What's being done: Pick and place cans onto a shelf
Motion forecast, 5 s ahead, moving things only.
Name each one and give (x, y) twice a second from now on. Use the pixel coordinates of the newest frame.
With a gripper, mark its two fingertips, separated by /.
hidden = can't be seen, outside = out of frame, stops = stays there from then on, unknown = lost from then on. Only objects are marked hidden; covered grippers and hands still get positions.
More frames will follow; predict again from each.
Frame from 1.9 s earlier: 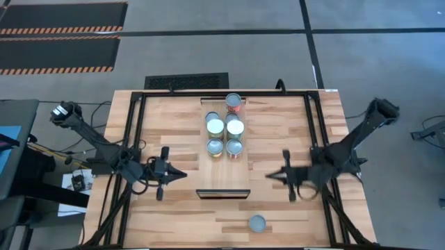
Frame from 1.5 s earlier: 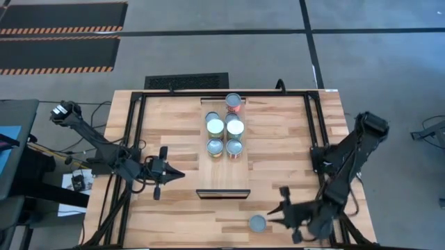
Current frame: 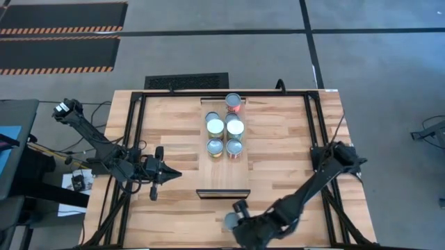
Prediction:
can with green and yellow label: (232, 221) (210, 217) (212, 217) (213, 218) stops
robot's left gripper: (182, 175)/(182, 175) (182, 175)/(182, 175) (182, 175)/(182, 175) (182, 175)/(182, 175) (182, 175)/(182, 176) (181, 178)/(181, 178) (181, 178)/(181, 178) (186, 184)/(186, 184) (194, 211)/(193, 211) (201, 227)/(199, 230) (209, 221)/(206, 225)
robot's right gripper: (236, 232)/(236, 231) (213, 228)/(213, 227) (215, 228)/(214, 227) (215, 228)/(215, 227) (214, 231)/(213, 225) (224, 231)/(222, 228) (236, 213)/(236, 213) (259, 169)/(259, 169) (269, 153)/(269, 152) stops

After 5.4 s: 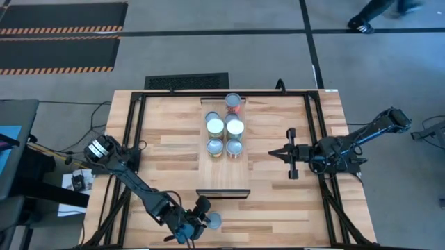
can with green and yellow label: (214, 221) (211, 218) (193, 186) (178, 129) (192, 98) (207, 96) (211, 98) (214, 100) stops
robot's left gripper: (210, 221)/(207, 226) (207, 226)/(207, 226) (188, 219)/(188, 219) (177, 133)/(177, 133) (194, 100)/(194, 100) (209, 100)/(209, 100) (212, 101)/(212, 101) (215, 101)/(215, 101) stops

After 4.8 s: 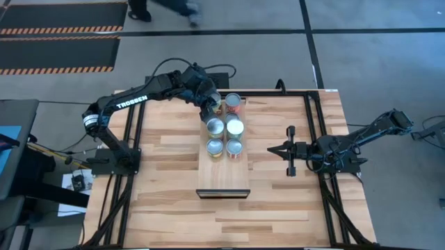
robot's left gripper: (216, 103)/(216, 103) (216, 103)/(216, 103) (216, 103)/(216, 104) (216, 102)/(217, 107) (201, 113)/(201, 113) (200, 120)/(200, 120) (205, 121)/(205, 121) (203, 122)/(203, 122) (191, 132)/(191, 132) (179, 136)/(179, 136) (176, 138)/(176, 138)
robot's right gripper: (268, 150)/(268, 149) (268, 150)/(268, 149) (268, 150)/(268, 149) (268, 150)/(268, 149) (267, 150)/(267, 150) (267, 148)/(267, 147) (267, 148)/(267, 148) (266, 148)/(267, 148) (267, 142)/(267, 141) (276, 140)/(276, 140) (278, 139)/(278, 139)

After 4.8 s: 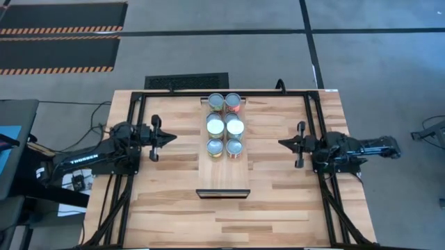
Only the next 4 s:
robot's right gripper: (279, 142)/(279, 141) (278, 135)/(278, 134) stops

